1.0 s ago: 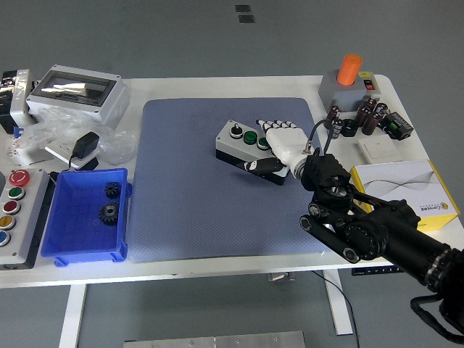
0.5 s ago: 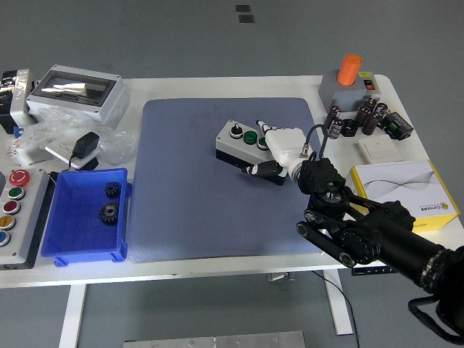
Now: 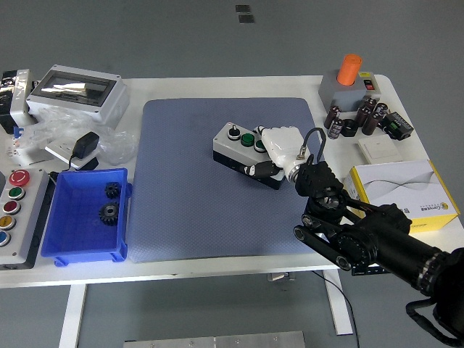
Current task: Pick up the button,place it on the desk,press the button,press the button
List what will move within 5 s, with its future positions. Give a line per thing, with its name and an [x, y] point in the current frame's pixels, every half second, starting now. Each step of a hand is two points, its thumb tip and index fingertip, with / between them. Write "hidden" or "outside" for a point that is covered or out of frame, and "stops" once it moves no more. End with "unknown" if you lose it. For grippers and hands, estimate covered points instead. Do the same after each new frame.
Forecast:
grey push-button box: [252, 155] [230, 161] [212, 185] [219, 187] [227, 189] stops
white robot hand: [241, 169]/[255, 130] [221, 178]/[228, 135] [209, 205]/[203, 158] [216, 207]/[209, 162] [223, 208]/[217, 165] [228, 197]/[217, 146] [239, 167]/[231, 102] [260, 178]/[246, 157] [251, 179]/[240, 169] [242, 166]/[230, 162] [239, 158]/[225, 156]

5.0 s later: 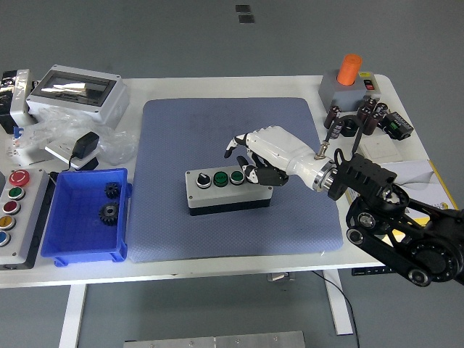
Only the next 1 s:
white robot hand: [239, 158]/[225, 156] [224, 184]/[215, 119] [233, 213]/[220, 152]

